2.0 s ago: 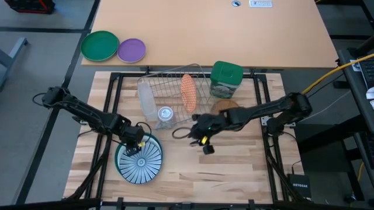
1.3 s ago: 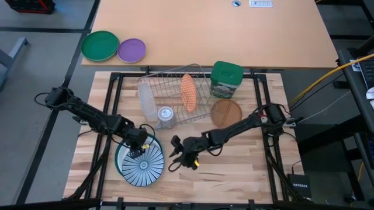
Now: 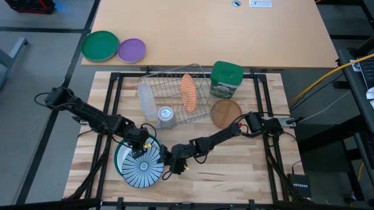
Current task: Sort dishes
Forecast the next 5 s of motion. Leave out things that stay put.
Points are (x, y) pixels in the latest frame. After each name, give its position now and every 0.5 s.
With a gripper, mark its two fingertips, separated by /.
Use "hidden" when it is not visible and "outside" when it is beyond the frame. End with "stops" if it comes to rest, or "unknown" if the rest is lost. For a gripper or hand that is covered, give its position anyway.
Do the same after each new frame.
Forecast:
blue and white striped plate: (143, 166) (142, 164) (142, 162) (142, 159) (142, 155) (143, 155) (144, 154) (144, 154) (144, 153) (144, 151) (144, 150)
white plate: (138, 157) (138, 158) (138, 158) (138, 158) (140, 156) (142, 155) (143, 155) (143, 155) (143, 154) (143, 152) (143, 150)
teal plate: (138, 157) (138, 158) (137, 158) (138, 157) (140, 156) (141, 155) (142, 155) (143, 155) (143, 153) stops
robot's left gripper: (141, 147)/(142, 150) (141, 147)/(142, 150) (144, 149)/(145, 152) (143, 158)/(143, 161) (141, 160)/(141, 164) (146, 162)/(146, 165) (141, 169)/(140, 173) (139, 167)/(138, 171) (138, 168)/(137, 172) (138, 162)/(136, 166) (140, 160)/(138, 164)
robot's right gripper: (160, 164)/(157, 161) (158, 162)/(158, 162) (158, 161)/(158, 161) (158, 159)/(158, 159) (158, 159)/(157, 159) (157, 157)/(157, 157) (158, 157)/(157, 157) (158, 157)/(157, 157) (158, 156)/(157, 156) stops

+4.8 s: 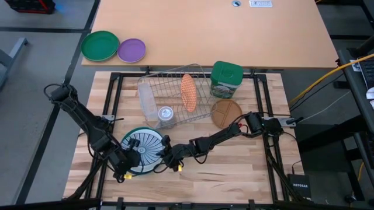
robot's left gripper: (140, 160)/(138, 164) (141, 159)/(139, 163) (141, 161)/(140, 162) (141, 162)/(140, 163) (143, 164)/(142, 166) (143, 167)/(143, 168) (143, 166)/(143, 167) (143, 166)/(143, 166) (143, 165)/(143, 165) (143, 165)/(143, 165) (146, 167)/(146, 167)
robot's right gripper: (157, 155)/(157, 154) (157, 154)/(157, 154) (157, 155)/(157, 154) (157, 155)/(157, 153) (157, 156)/(155, 151) (157, 158)/(155, 153) (157, 156)/(155, 151) (158, 156)/(157, 151) (161, 156)/(160, 151) (165, 152)/(163, 147) (170, 145)/(169, 140)

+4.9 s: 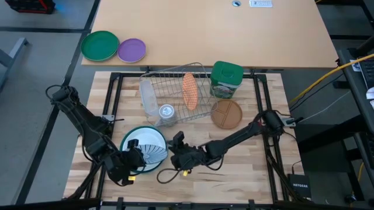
blue and white striped plate: (147, 154) (150, 155) (156, 150) (167, 134) (177, 118) (178, 100) (176, 91) (178, 91) stops
robot's left gripper: (145, 166)/(145, 166) (149, 164)/(149, 164) (155, 160)/(155, 160) (171, 144)/(171, 144) (181, 113)/(181, 113) (175, 89)/(175, 89) (175, 78)/(175, 78) (178, 80)/(178, 80) stops
robot's right gripper: (168, 147)/(167, 142) (175, 136)/(174, 130) (183, 114)/(183, 108) (194, 87)/(196, 80) (214, 58)/(217, 51) (224, 45)/(228, 38) (228, 42)/(232, 35) (225, 46)/(227, 40) (222, 49)/(224, 43) (221, 50)/(224, 44) (220, 55)/(222, 50)

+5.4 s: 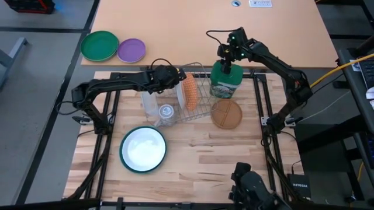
robot's left gripper: (179, 79)/(179, 79) (178, 80)/(181, 79) (181, 72)/(184, 71) (179, 68)/(182, 69) (188, 79)/(190, 82) (188, 100)/(188, 104) (168, 128)/(168, 132) (160, 142)/(159, 147) (157, 148)/(157, 153) (151, 160)/(150, 165) (144, 166)/(143, 171)
robot's right gripper: (218, 60)/(219, 55) (216, 63)/(218, 58) (216, 63)/(218, 58) (217, 63)/(219, 58) (221, 62)/(223, 58) (225, 88)/(226, 84) (220, 107)/(219, 102) (216, 125)/(214, 119) (202, 134)/(199, 128) (186, 155)/(183, 149) (167, 159)/(167, 152)

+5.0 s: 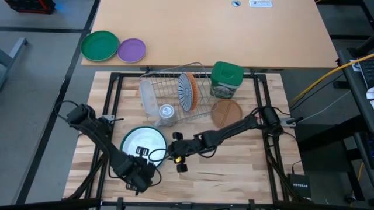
white plate: (144, 149) (144, 149) (144, 149) (144, 149) (144, 148) (144, 147) (146, 144) (148, 147) (150, 149) (156, 153) (161, 155)
teal plate: (143, 149) (143, 149) (143, 149) (143, 149) (143, 148) (143, 148) (145, 145) (147, 148) (149, 152) (155, 156) (160, 158)
robot's left gripper: (144, 166)/(143, 171) (142, 169)/(141, 173) (142, 168)/(141, 173) (143, 168)/(142, 172) (143, 167)/(142, 171) (141, 161)/(140, 165) (143, 161)/(143, 162) (145, 165)/(145, 166) (149, 168)/(149, 168) (157, 175)/(157, 175) (161, 174)/(161, 175)
robot's right gripper: (167, 159)/(167, 152) (166, 159)/(166, 153) (164, 156)/(164, 150) (164, 156)/(164, 150) (164, 156)/(164, 150) (164, 156)/(164, 150) (164, 156)/(164, 150) (163, 156)/(164, 149) (163, 158)/(163, 151) (168, 169)/(167, 162) (172, 177)/(172, 169)

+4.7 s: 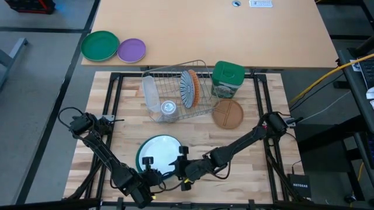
white plate: (160, 156) (162, 156) (165, 157) (169, 159) (174, 157) (185, 146) (202, 110) (208, 85) (211, 80) (206, 80) (203, 83)
teal plate: (159, 159) (162, 159) (167, 161) (171, 164) stops
robot's left gripper: (159, 176)/(159, 177) (161, 174)/(161, 174) (165, 175)/(165, 175) (169, 176)/(169, 176) (174, 173)/(174, 173) (184, 157)/(184, 157) (203, 118)/(203, 118) (204, 80)/(204, 80) (210, 79)/(210, 79) (208, 78)/(208, 78) (205, 80)/(205, 80)
robot's right gripper: (169, 172)/(169, 165) (173, 177)/(173, 170) (171, 178)/(170, 171) (168, 174)/(167, 166) (184, 157)/(183, 149) (215, 115)/(217, 107) (241, 77)/(246, 71) (245, 84)/(251, 80) (234, 92)/(239, 89) (231, 92)/(236, 90) (226, 94)/(231, 92)

